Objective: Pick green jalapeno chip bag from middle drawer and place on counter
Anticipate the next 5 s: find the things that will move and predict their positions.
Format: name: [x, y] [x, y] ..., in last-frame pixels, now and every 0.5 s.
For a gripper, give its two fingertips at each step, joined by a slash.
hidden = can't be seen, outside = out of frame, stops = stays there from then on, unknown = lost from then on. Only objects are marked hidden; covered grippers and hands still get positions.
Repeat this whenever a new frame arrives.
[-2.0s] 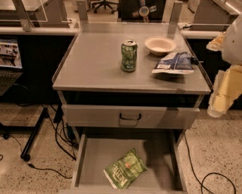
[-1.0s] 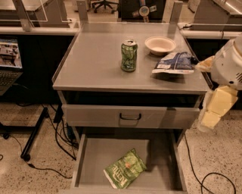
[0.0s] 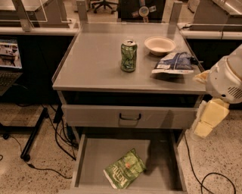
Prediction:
robot gripper with yellow fingers: [195, 138]/[194, 78] [172, 148]/[178, 94] [156, 153]/[166, 103] [145, 159]/[159, 113] [138, 171]/[157, 127] [135, 174]/[155, 134] [132, 176]/[153, 142] [127, 177]/[148, 147] [119, 178]/[141, 152] [119, 179]/[141, 154] [120, 179]/[141, 156]

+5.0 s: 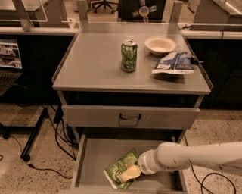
green jalapeno chip bag: [125, 169] [125, 169] [123, 169] [120, 169] [118, 169] [115, 169] [114, 169] [113, 169] [112, 169] [110, 167] [109, 166]
robot gripper with yellow fingers: [120, 179]/[141, 156] [120, 178]/[141, 157] [122, 176]/[140, 159] [123, 174]/[137, 160] [125, 171]/[135, 162] [129, 169]/[133, 164] [130, 168]/[132, 165] [129, 168]/[130, 165] [126, 165]/[128, 162] [123, 162]/[125, 159] [119, 159]/[122, 155]

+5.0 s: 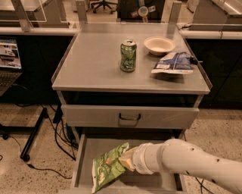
green jalapeno chip bag: [109, 166] [105, 165] [101, 164] [93, 155] [93, 144] [88, 133] [87, 128] [87, 107] [87, 87] [84, 67] [81, 55]
robot gripper with yellow fingers: [119, 159]/[122, 155] [114, 156]/[117, 152] [109, 153]/[112, 149] [102, 142]/[105, 137] [100, 127]/[103, 121] [95, 114]/[98, 108] [92, 108]/[95, 101] [92, 86]/[94, 80] [91, 65]/[93, 58] [88, 43]/[91, 37] [83, 28]/[85, 22]

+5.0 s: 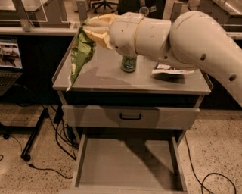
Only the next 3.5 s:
green jalapeno chip bag: [81, 55] [80, 53] [80, 51] [81, 52] [85, 59] [85, 59] [85, 59] [85, 65]
robot gripper with yellow fingers: [83, 28]/[85, 22] [79, 28]/[82, 23] [76, 29]/[79, 23] [77, 31]/[79, 26] [86, 37]/[88, 33] [86, 37]/[88, 33] [86, 37]/[88, 33] [83, 43]/[91, 29]

